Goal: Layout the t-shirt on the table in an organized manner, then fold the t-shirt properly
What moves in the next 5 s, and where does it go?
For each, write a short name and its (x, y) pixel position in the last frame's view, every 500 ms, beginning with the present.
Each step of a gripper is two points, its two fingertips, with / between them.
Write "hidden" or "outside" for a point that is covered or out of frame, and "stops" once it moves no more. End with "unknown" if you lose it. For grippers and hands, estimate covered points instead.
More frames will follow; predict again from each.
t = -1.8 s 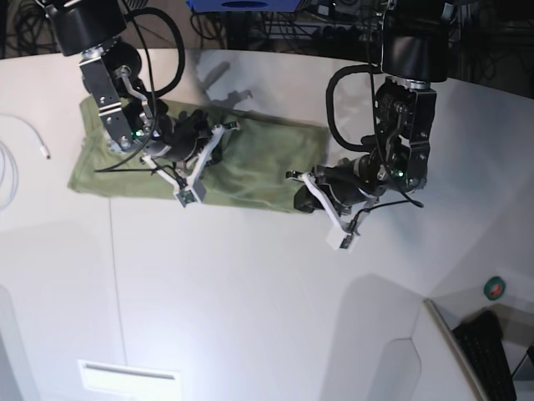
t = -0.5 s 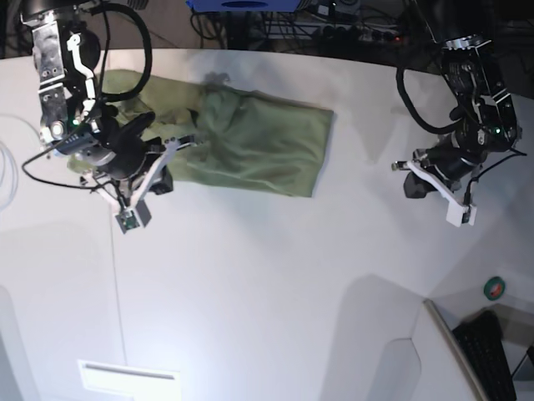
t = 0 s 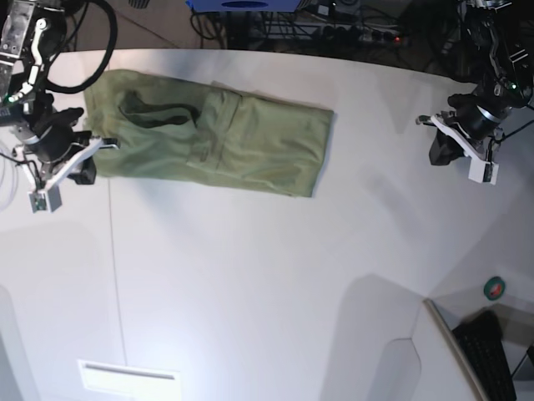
robot's left gripper: (432, 163)/(432, 163) (409, 167)/(409, 167) (415, 161)/(415, 161) (415, 161)/(415, 161) (415, 161)/(415, 161) (401, 157)/(401, 157) (367, 159)/(367, 159) (327, 157)/(327, 157) (339, 156)/(338, 156) stops
robot's right gripper: (88, 186)/(88, 186) (53, 160)/(53, 160) (83, 141)/(64, 131) (82, 130)/(69, 118) (89, 129)/(75, 117) (85, 128)/(71, 116) (115, 124)/(99, 116) (126, 127)/(110, 118) (81, 124)/(65, 114) (108, 122)/(108, 122) (136, 115)/(136, 115)

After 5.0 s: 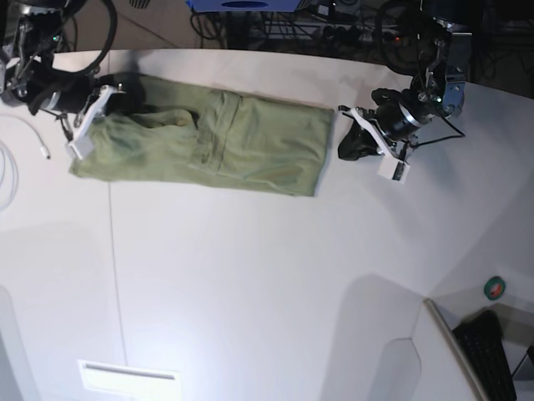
robot's left gripper: (342, 157)/(342, 157) (342, 157)/(342, 157) (342, 158)/(342, 158) (345, 158)/(345, 158) (344, 158)/(344, 158) (330, 158)/(329, 158) (319, 152)/(319, 152) (322, 152)/(322, 152) (332, 157)/(332, 157) (363, 173)/(363, 172) (362, 171)/(362, 171)
robot's right gripper: (136, 115)/(136, 115) (129, 125)/(129, 125) (123, 134)/(122, 134) (105, 137)/(79, 140) (86, 140)/(65, 134) (100, 135)/(80, 128) (121, 138)/(103, 134) (117, 130)/(107, 128) stops

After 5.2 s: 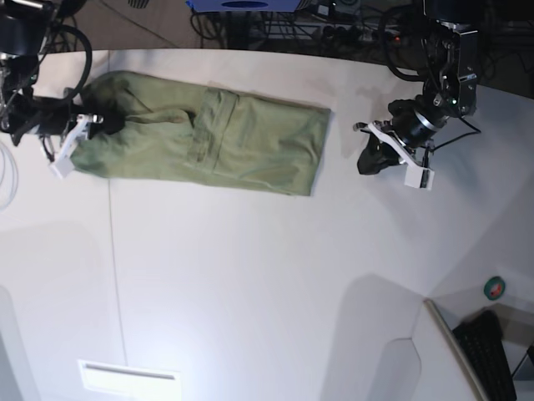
green t-shirt: (197, 136) (197, 136) (197, 135) (198, 143) (199, 150) (224, 152) (240, 149) (244, 149) (246, 149) (243, 148) (235, 146)
robot's left gripper: (362, 172)/(362, 172) (362, 173)/(362, 173) (361, 174)/(361, 174) (340, 165)/(340, 165) (314, 153)/(313, 153) (289, 149)/(289, 149) (290, 149)/(290, 149) (291, 151)/(291, 151) (355, 167)/(355, 167) (313, 172)/(312, 171) (366, 188)/(366, 188)
robot's right gripper: (119, 131)/(109, 129) (120, 132)/(110, 130) (116, 129)/(114, 129) (115, 131)/(113, 131) (113, 154)/(111, 153) (162, 167)/(159, 165) (207, 162)/(204, 160) (223, 170)/(220, 168) (219, 164)/(216, 162) (253, 157)/(228, 148) (285, 142)/(258, 138)

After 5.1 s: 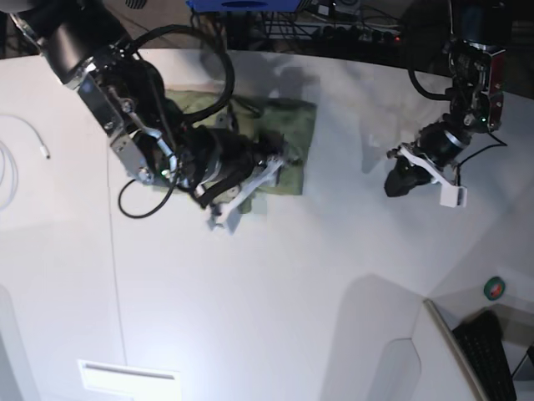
green t-shirt: (234, 145) (234, 145) (234, 145) (234, 145) (234, 145) (233, 145) (228, 145) (238, 140) (246, 135) (243, 133) (238, 131)
robot's left gripper: (387, 194)/(387, 194) (400, 191)/(400, 191) (381, 184)/(380, 184) (376, 177)/(342, 172) (364, 162)/(330, 157) (319, 162)/(286, 158) (296, 155)/(284, 154) (293, 155)/(291, 154) (269, 194)/(269, 191) (221, 187)/(222, 183) (228, 186)/(229, 182)
robot's right gripper: (279, 164)/(251, 158) (229, 133)/(229, 132) (218, 149)/(218, 149) (166, 164)/(165, 164) (129, 178)/(129, 178) (130, 174)/(130, 174) (130, 171)/(129, 171) (121, 173)/(120, 172) (90, 151)/(90, 151) (77, 138)/(77, 138) (77, 138)/(77, 138)

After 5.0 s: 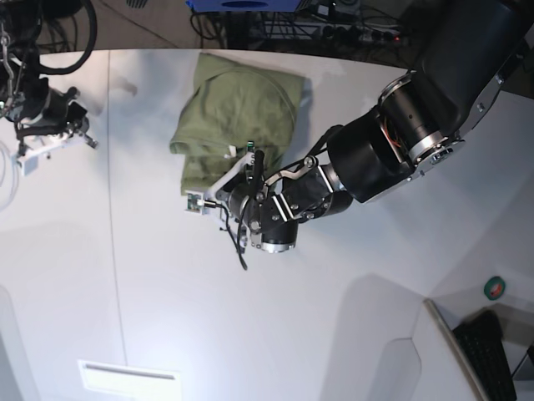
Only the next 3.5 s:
green t-shirt: (238, 131) (234, 170) stops
robot's left gripper: (228, 186)/(229, 182) (229, 243)/(227, 210) (231, 273)/(222, 226) (295, 206)/(295, 206) (312, 36)/(312, 35) outside outside outside
robot's right gripper: (77, 138)/(77, 138) (82, 140)/(82, 139) (82, 139)/(82, 139) (63, 117)/(63, 117) outside outside outside outside

